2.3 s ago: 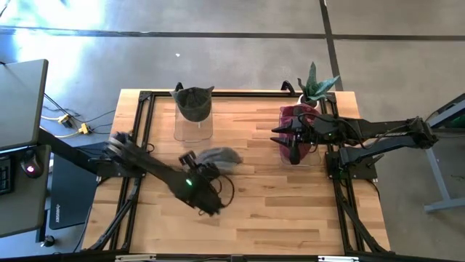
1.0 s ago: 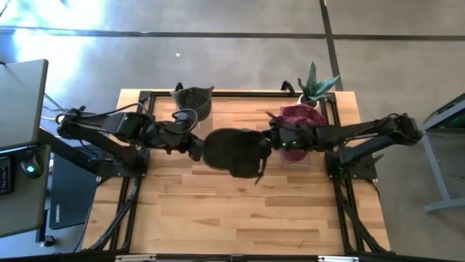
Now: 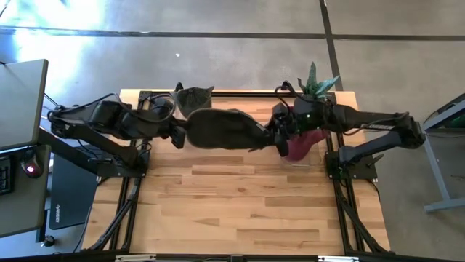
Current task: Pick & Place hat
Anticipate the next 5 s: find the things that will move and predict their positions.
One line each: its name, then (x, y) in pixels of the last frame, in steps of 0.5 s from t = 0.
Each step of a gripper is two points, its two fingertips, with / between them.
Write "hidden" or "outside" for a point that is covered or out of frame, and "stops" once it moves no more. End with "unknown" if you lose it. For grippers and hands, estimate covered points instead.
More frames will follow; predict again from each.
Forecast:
dark green baseball cap: (227, 129) (220, 129) (214, 130) (220, 128) (223, 124) (229, 136) (237, 149) (241, 156) stops
robot's left gripper: (193, 123)/(193, 123) (188, 120)/(188, 120) (191, 120)/(191, 120) (195, 120)/(195, 120) (197, 120)/(197, 120) (207, 131)/(207, 131) (219, 144)/(219, 144) (221, 150)/(221, 150) stops
robot's right gripper: (255, 141)/(255, 135) (256, 133)/(258, 130) (250, 128)/(249, 123) (263, 138)/(266, 134) (241, 127)/(241, 127) (242, 132)/(242, 132) (249, 155)/(249, 154) (260, 174)/(262, 172) (256, 166)/(257, 164) (253, 158)/(257, 156) (262, 167)/(263, 163)

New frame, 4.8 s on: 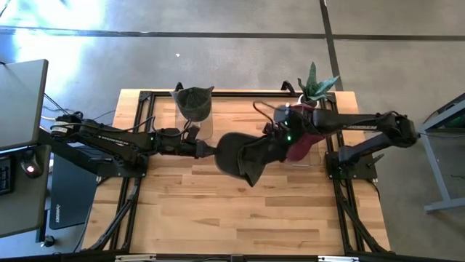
dark green baseball cap: (244, 156) (244, 160) (244, 161) (244, 161) (245, 160) (244, 163) (245, 161) (250, 165) (251, 157) (222, 119) (216, 137)
robot's left gripper: (222, 151)/(222, 151) (222, 153)/(222, 153) (222, 156)/(222, 156) (222, 154)/(222, 154) (221, 154)/(221, 154) (221, 158)/(221, 158) (221, 155)/(221, 155) (220, 151)/(221, 150) (213, 134)/(213, 135) (176, 119)/(176, 119) (192, 120)/(193, 125)
robot's right gripper: (260, 165)/(261, 162) (254, 161)/(254, 160) (253, 158)/(253, 158) (255, 180)/(255, 180) (269, 182)/(267, 174) (279, 182)/(269, 172) (260, 167)/(256, 162) (266, 178)/(266, 178) (257, 152)/(257, 151) (218, 113)/(218, 112) (218, 128)/(218, 127)

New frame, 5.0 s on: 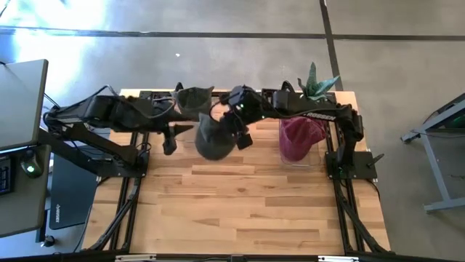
dark green baseball cap: (216, 137) (213, 154) (213, 155) (209, 138) (201, 108) (200, 102) (199, 111) (196, 113) (194, 111) stops
robot's left gripper: (192, 120)/(193, 125) (213, 127)/(214, 146) (217, 147)/(217, 152) (209, 152)/(209, 152) (196, 101)/(196, 101) (201, 111)/(201, 111) (200, 117)/(200, 117) (194, 106)/(194, 106) (188, 98)/(189, 102) (175, 85)/(182, 92) (181, 113)/(182, 113)
robot's right gripper: (218, 128)/(218, 127) (219, 147)/(218, 146) (221, 149)/(220, 147) (244, 157)/(239, 144) (265, 135)/(266, 121) (265, 132)/(266, 120) (262, 124)/(264, 112) (261, 121)/(265, 110) (261, 121)/(265, 110) (261, 122)/(264, 111) (261, 125)/(264, 114)

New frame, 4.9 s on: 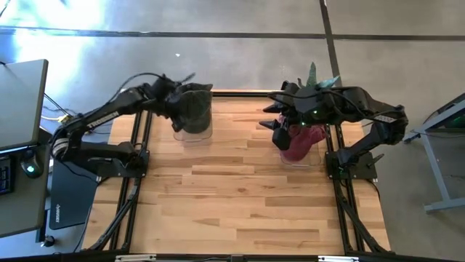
robot's left gripper: (186, 114)/(187, 115) (182, 99)/(182, 99) (180, 112)/(180, 112) (186, 117)/(186, 117) (203, 118)/(203, 118) (210, 115)/(210, 115) (206, 121)/(206, 121) (185, 128)/(185, 128) (174, 132)/(174, 132) (174, 133)/(174, 133) (181, 138)/(181, 138)
robot's right gripper: (260, 124)/(264, 113) (261, 130)/(264, 119) (271, 150)/(272, 139) (304, 149)/(304, 149) (308, 145)/(308, 144) (299, 148)/(299, 148) (292, 151)/(292, 151) (292, 155)/(292, 154) (289, 152)/(289, 151) stops

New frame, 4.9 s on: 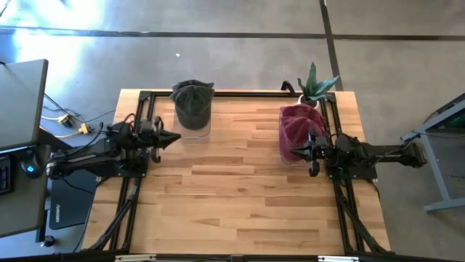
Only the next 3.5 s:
robot's left gripper: (181, 136)/(181, 136) (183, 142)/(183, 142) (185, 141)/(185, 141) (185, 148)/(185, 148) stops

